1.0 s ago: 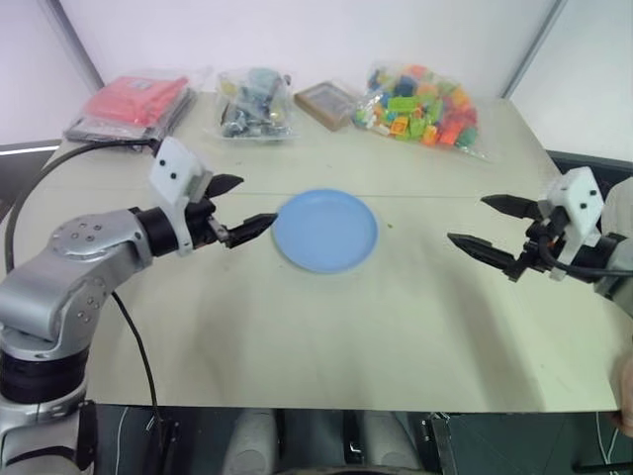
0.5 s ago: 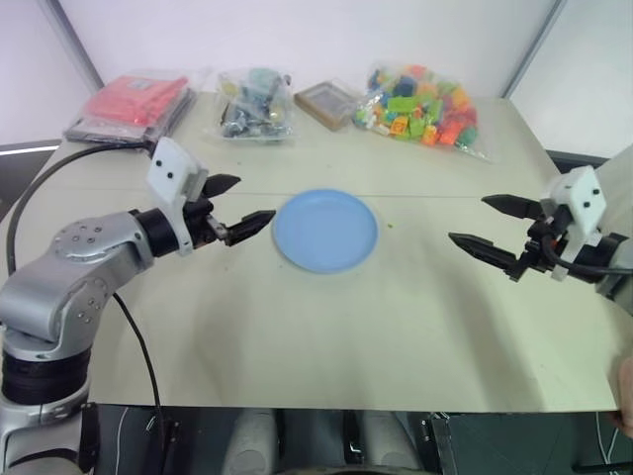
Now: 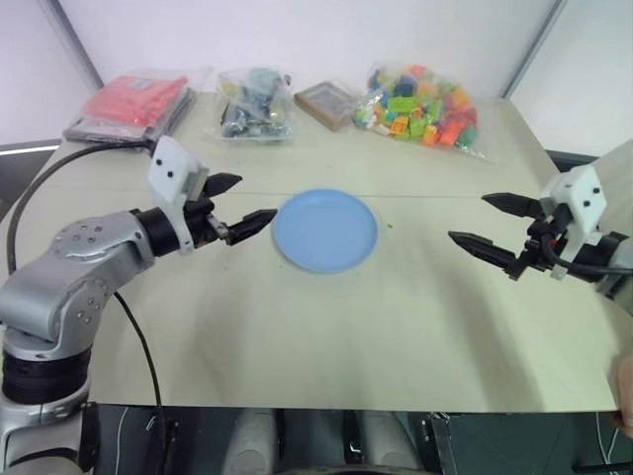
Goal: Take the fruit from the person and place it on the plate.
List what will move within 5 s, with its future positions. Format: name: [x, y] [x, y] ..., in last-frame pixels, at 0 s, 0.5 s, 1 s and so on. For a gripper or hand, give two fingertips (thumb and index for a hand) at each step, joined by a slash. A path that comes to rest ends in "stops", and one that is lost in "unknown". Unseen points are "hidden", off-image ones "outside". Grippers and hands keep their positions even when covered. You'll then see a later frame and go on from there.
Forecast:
red-yellow pomegranate: hidden hidden [399, 55] [371, 63] [365, 59] [358, 55] [354, 52] [356, 48] [355, 51] [330, 158] [313, 220]
left gripper: [243, 178]/[278, 210] [247, 178]/[282, 211] [253, 173]/[288, 204] [266, 148]/[303, 168] [296, 122]/[318, 113] [325, 96]/[334, 59] [343, 79]/[346, 30] [353, 70]/[357, 22] [355, 71]/[360, 29] [326, 161]/[343, 155] [303, 210]/[327, 228]
right gripper: [481, 197]/[448, 233] [480, 200]/[446, 235] [482, 199]/[448, 234] [482, 196]/[446, 231] [481, 194]/[444, 229] [479, 192]/[442, 227] [477, 166]/[440, 199] [482, 143]/[443, 172] [483, 145]/[443, 174] [480, 161]/[440, 188] [479, 170]/[439, 197]
hand on the left: outside outside [428, 60]/[370, 63] [402, 68]/[339, 71] [394, 65]/[332, 59] [387, 62]/[324, 47] [382, 60]/[318, 40] [385, 56]/[318, 35] [386, 37]/[328, 9] [511, 150]/[478, 133] [538, 181]/[509, 166]

